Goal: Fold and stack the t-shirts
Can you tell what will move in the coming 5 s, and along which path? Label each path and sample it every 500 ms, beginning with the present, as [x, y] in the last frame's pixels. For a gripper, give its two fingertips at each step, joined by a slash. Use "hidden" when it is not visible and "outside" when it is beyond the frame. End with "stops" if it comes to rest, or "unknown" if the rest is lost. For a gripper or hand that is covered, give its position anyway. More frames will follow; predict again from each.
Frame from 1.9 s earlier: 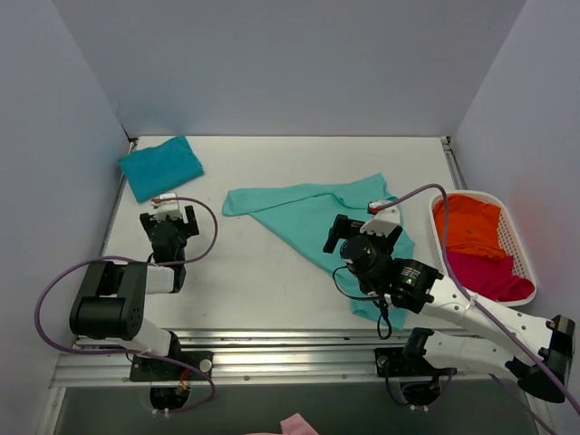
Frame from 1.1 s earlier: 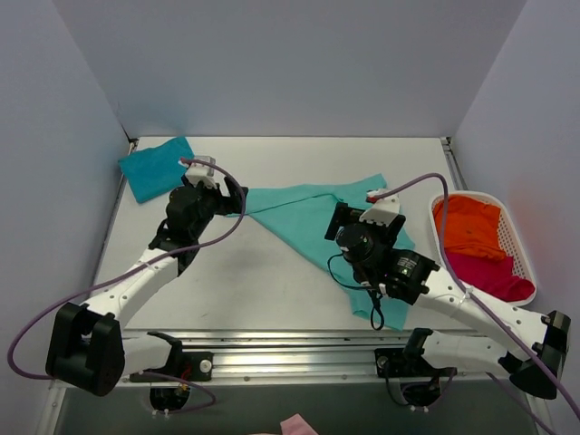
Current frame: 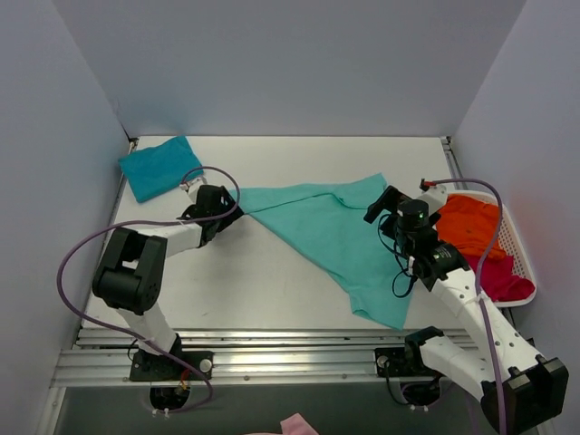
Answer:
left gripper: [216, 212]/[229, 189] [222, 212]/[234, 192] [221, 213]/[231, 193] [223, 212]/[231, 194] [226, 210]/[232, 201] [228, 208]/[232, 203] [217, 211]/[221, 207] [211, 215]/[215, 211] stops
right gripper: [391, 187]/[437, 217] [396, 188]/[445, 217] [390, 189]/[440, 217] [390, 188]/[440, 216] [391, 188]/[441, 216] [392, 187]/[442, 216] [373, 185]/[417, 211] [355, 178]/[399, 193] [348, 178]/[385, 190] [346, 188]/[372, 194] [349, 193]/[357, 195]

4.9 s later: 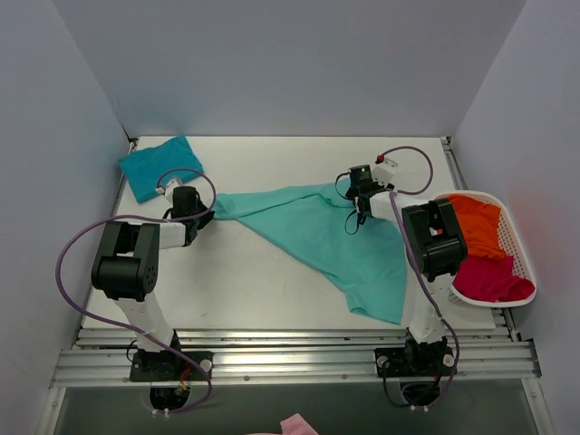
mint green t-shirt: [333, 235] [333, 235] [333, 235] [333, 235] [306, 218] [299, 241] [291, 270] [290, 253] [290, 240] stops
left gripper: [210, 216]/[214, 212] [210, 216]/[214, 212] [210, 216]/[214, 212] [208, 204]/[211, 201] [137, 190]/[143, 191] [89, 194]/[97, 196] [162, 169]/[167, 171] [189, 153]/[210, 145] [157, 137]/[187, 121] [157, 166]/[192, 147] [173, 213]/[215, 193]
right gripper: [349, 193]/[357, 195] [350, 193]/[357, 194] [352, 192]/[357, 193] [351, 185]/[355, 186] [419, 167]/[425, 167] [501, 136]/[512, 136] [389, 139]/[396, 139] [335, 132]/[367, 139] [341, 125]/[385, 140] [342, 179]/[386, 196] [339, 255]/[380, 272]

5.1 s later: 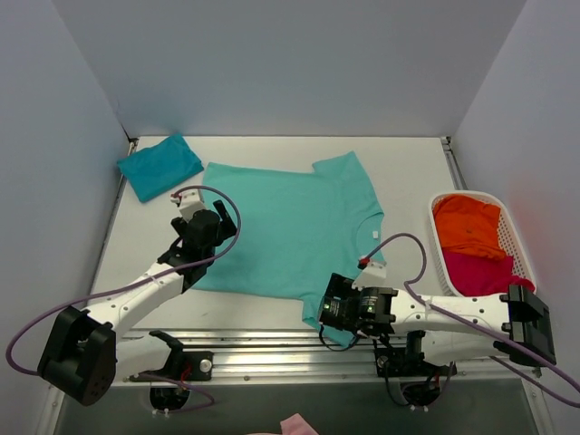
mint green t-shirt: [290, 238] [290, 238] [290, 238] [290, 238] [291, 240] [291, 240] [291, 241] [292, 238] [294, 231] [294, 226] [294, 225]
left gripper: [176, 220]/[218, 201] [177, 226]/[218, 207] [176, 227]/[218, 208] [174, 229]/[216, 210] [174, 229]/[216, 210] [174, 229]/[216, 210] [172, 231]/[214, 211] [177, 246]/[215, 226] [198, 262]/[229, 246] [200, 278]/[230, 256] [199, 296]/[226, 263]
right gripper: [334, 275]/[376, 288] [328, 319]/[372, 329] [344, 308]/[394, 320] [348, 292]/[385, 316] [343, 294]/[376, 314] [337, 300]/[361, 314] [344, 309]/[351, 310] [351, 296]/[356, 295] [364, 276]/[369, 274] [366, 274]/[371, 272] [368, 272]/[372, 272]

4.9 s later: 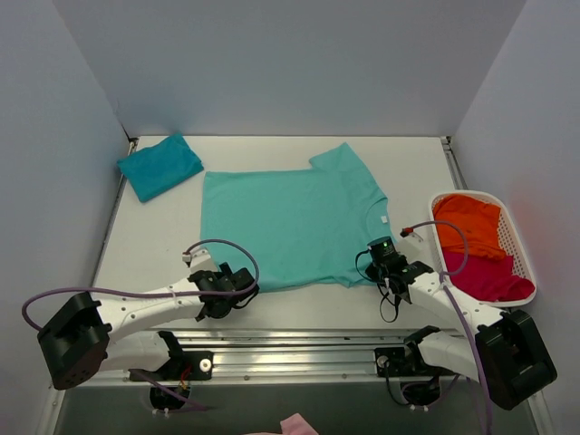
mint green t-shirt: [294, 225] [294, 225] [294, 225] [294, 225] [294, 225] [294, 224] [294, 220] [293, 214] [294, 211] stops
left gripper: [198, 290]/[226, 264] [202, 315]/[226, 263] [202, 323]/[227, 267] [201, 321]/[221, 262] [206, 311]/[217, 267] [208, 278]/[211, 269] [208, 266]/[212, 261] [202, 248]/[206, 245] [211, 231]/[216, 227] [210, 208]/[225, 200] [188, 191]/[218, 177]
right gripper: [368, 272]/[372, 272] [367, 272]/[372, 272] [366, 272]/[370, 272] [365, 272]/[370, 272] [365, 272]/[370, 272] [368, 272]/[372, 272] [376, 263]/[380, 263] [372, 243]/[376, 243] [356, 216]/[360, 216] [345, 187]/[357, 190] [355, 185]/[382, 193]

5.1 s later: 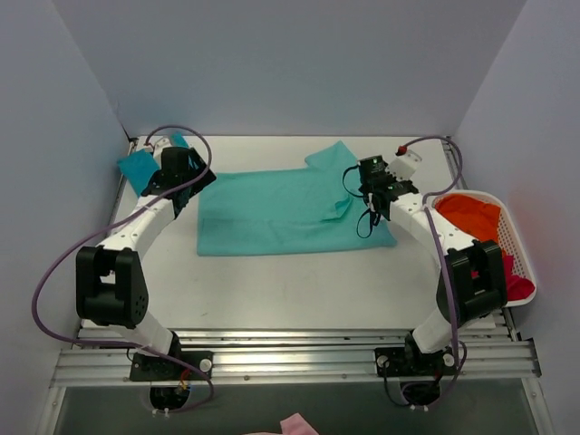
left gripper: [184, 191]/[214, 177] [193, 208]/[220, 195] [195, 212]/[221, 198] [191, 211]/[217, 197] [192, 177]/[219, 166] [199, 168]/[226, 153] [192, 180]/[223, 162] [193, 180]/[220, 165] [208, 176]/[215, 171] stops
right gripper: [360, 190]/[388, 199] [342, 215]/[362, 220] [325, 205]/[345, 210] [317, 196]/[337, 202] [325, 159]/[357, 168] [355, 151]/[388, 163] [354, 153]/[387, 167] [355, 152]/[388, 167] [356, 152]/[388, 166] [348, 141]/[377, 160] [339, 136]/[361, 157]

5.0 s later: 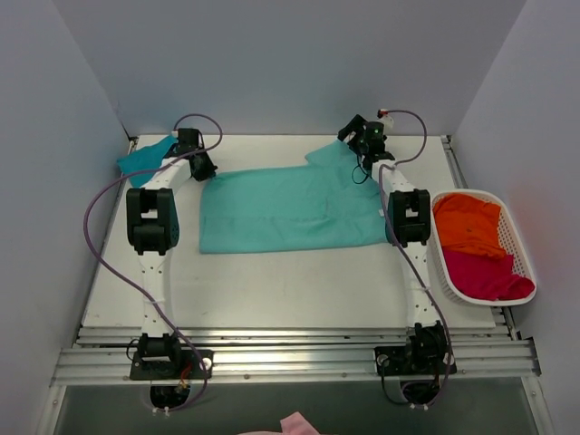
mint green t-shirt: [295, 205] [295, 206] [296, 206] [297, 206] [299, 203] [298, 211] [297, 222] stops
left gripper: [210, 177]/[216, 173] [210, 178]/[216, 175] [210, 179]/[216, 175] [210, 179]/[216, 175] [209, 172]/[214, 169] [207, 188]/[212, 185] [205, 211]/[210, 208] [185, 227]/[212, 211] [186, 227]/[212, 211] [192, 222]/[214, 208] [196, 214]/[215, 202]
right gripper: [340, 136]/[362, 157] [330, 140]/[348, 158] [338, 146]/[345, 153] [344, 148]/[347, 152] [349, 141]/[352, 145] [350, 161]/[354, 165] [351, 190]/[355, 194] [347, 211]/[381, 226] [341, 198]/[374, 214] [341, 188]/[373, 204] [350, 188]/[379, 201]

